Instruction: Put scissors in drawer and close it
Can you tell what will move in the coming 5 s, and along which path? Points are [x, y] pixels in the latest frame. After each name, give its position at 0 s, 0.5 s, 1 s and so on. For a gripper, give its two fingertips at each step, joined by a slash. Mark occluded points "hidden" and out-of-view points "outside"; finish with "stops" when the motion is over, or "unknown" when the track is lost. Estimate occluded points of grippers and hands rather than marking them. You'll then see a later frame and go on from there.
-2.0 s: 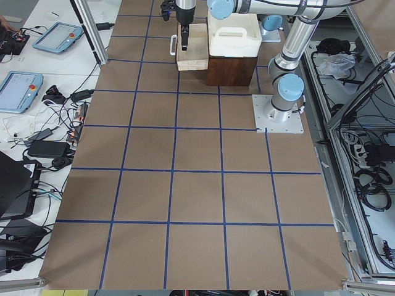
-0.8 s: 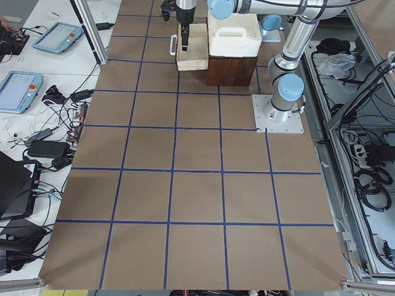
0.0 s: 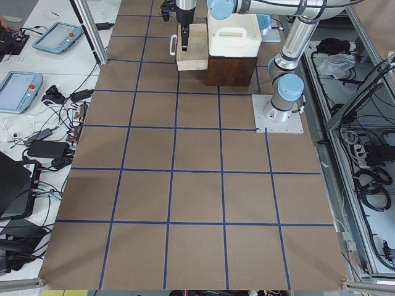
robot's right gripper: outside [173, 3]/outside [170, 3]/[159, 2] [172, 5]/[162, 5] [172, 7]/[163, 6] [172, 7]/[163, 7] [171, 7]/[163, 7] [168, 7]/[164, 7] [167, 4]/[164, 3] outside outside

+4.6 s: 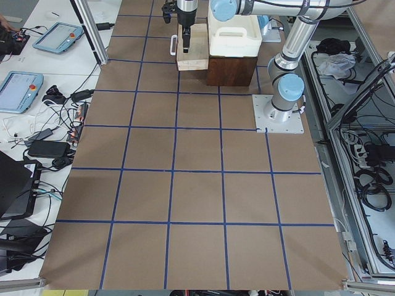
robot's left gripper: [185, 53]/[185, 40] [186, 53]/[185, 40] [186, 53]/[185, 40] [186, 54]/[185, 40] [186, 54]/[185, 40] [186, 54]/[185, 40] [186, 54]/[185, 40] [186, 54]/[186, 41] [185, 55]/[185, 42] [181, 56]/[180, 43] [172, 56]/[172, 44]
robot's right gripper: outside outside [178, 7]/[173, 7] [186, 30]/[181, 30] [192, 40]/[187, 40] [193, 42]/[188, 42] [196, 39]/[184, 39] [186, 14]/[172, 9] outside outside outside

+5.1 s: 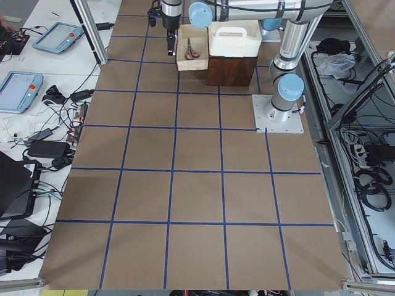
orange-handled scissors: [191, 51] [191, 51] [191, 51] [191, 51] [193, 50] [194, 50] [196, 50] [198, 50] [201, 50] [203, 50] hidden
wooden drawer with white handle: [192, 47] [192, 47] [192, 47] [192, 47] [193, 47] [195, 47] [196, 47] [199, 47] [202, 47] [206, 47] [210, 47]
robot's left gripper: [170, 56]/[170, 44] [165, 55]/[164, 43] [163, 58]/[162, 47] [165, 62]/[164, 51] [168, 63]/[167, 52] [173, 63]/[172, 53] [176, 62]/[175, 52] [178, 60]/[176, 50] [181, 60]/[180, 50] [185, 60]/[183, 50] [189, 60]/[187, 51]

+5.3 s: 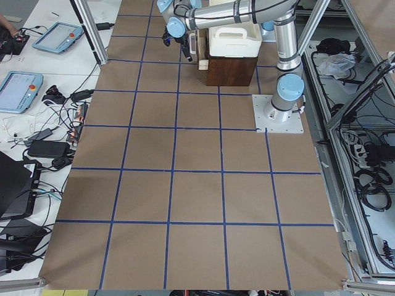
wooden drawer with white handle: [212, 47] [215, 47] [218, 47] [220, 47] stops
robot's left gripper: [191, 61]/[190, 52] [195, 61]/[194, 52] [198, 61]/[196, 52] [200, 61]/[199, 53] [202, 61]/[201, 53] [200, 60]/[199, 51] [183, 54]/[181, 44] [163, 48]/[162, 37] [164, 49]/[163, 36] [171, 52]/[170, 39] [178, 51]/[177, 39]

